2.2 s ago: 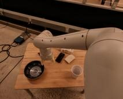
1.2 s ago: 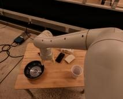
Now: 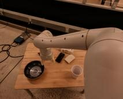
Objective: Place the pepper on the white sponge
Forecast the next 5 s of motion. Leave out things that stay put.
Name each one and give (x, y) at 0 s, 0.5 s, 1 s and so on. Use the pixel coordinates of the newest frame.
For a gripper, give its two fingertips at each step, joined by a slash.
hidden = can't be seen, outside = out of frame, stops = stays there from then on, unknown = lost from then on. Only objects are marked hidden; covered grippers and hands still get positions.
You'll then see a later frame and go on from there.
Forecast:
robot's right gripper: (43, 66)/(55, 64) (43, 66)/(55, 64) (40, 64)/(50, 59) (40, 61)/(48, 55) (43, 58)/(47, 51) (45, 57)/(47, 50) (45, 57)/(47, 50) (45, 57)/(47, 50) (45, 57)/(47, 50) (45, 57)/(47, 50) (44, 58)/(46, 50)

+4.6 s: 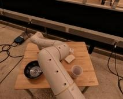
red chili pepper: (43, 55) (43, 55) (43, 54) (44, 53) (45, 52) (48, 52) (54, 54) (60, 56) (66, 56) (68, 57) (69, 57)
robot's right gripper: (45, 58)/(47, 50) (44, 57)/(46, 50) (44, 55)/(45, 52) (45, 53)/(45, 53) (45, 52)/(45, 52) (49, 53)/(49, 53) (55, 55)/(55, 54) (61, 58)/(61, 57) (67, 59)/(67, 58) (68, 59)/(69, 58) (70, 59)/(70, 59)

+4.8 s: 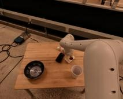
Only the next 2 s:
robot's right gripper: (69, 59)/(70, 59) (71, 59)/(71, 59) (69, 61)/(73, 56) (67, 62)/(74, 54) (67, 62)/(74, 55)

